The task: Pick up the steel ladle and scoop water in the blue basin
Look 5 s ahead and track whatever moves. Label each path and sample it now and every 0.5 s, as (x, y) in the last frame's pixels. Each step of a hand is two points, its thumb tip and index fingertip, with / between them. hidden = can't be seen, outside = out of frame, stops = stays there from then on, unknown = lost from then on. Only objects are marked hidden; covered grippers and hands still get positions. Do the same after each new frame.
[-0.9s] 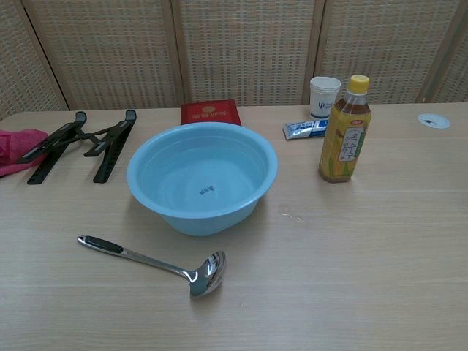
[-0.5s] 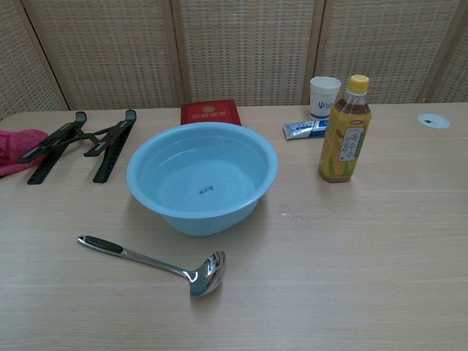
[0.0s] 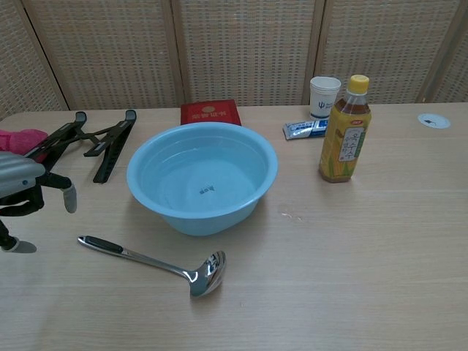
steel ladle: (162, 265) (162, 265) (162, 265) (162, 265) (158, 272) (152, 271) (165, 239) (181, 165) (174, 154) (177, 165) (184, 173)
grey robot hand: (34, 249)/(72, 211) (83, 243)/(99, 227) (106, 250)/(120, 238) (115, 256)/(128, 244) (116, 254)/(128, 246) (104, 240)/(116, 233) (110, 206)/(122, 198) (125, 143)/(135, 137) (121, 130)/(129, 124) (126, 138)/(134, 133) (138, 141)/(145, 138)

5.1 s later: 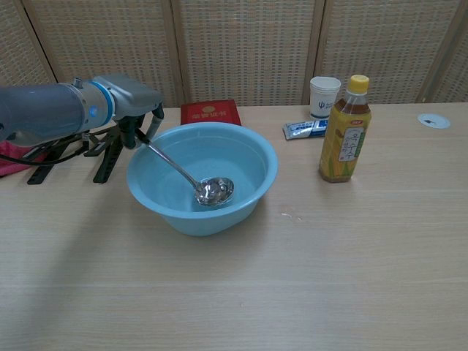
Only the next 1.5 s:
steel ladle: (185, 175) (189, 181) (194, 168) (193, 148)
grey robot hand: (140, 142)/(148, 138) (148, 145)/(155, 141) (147, 134)/(155, 130) (143, 115)/(151, 111)

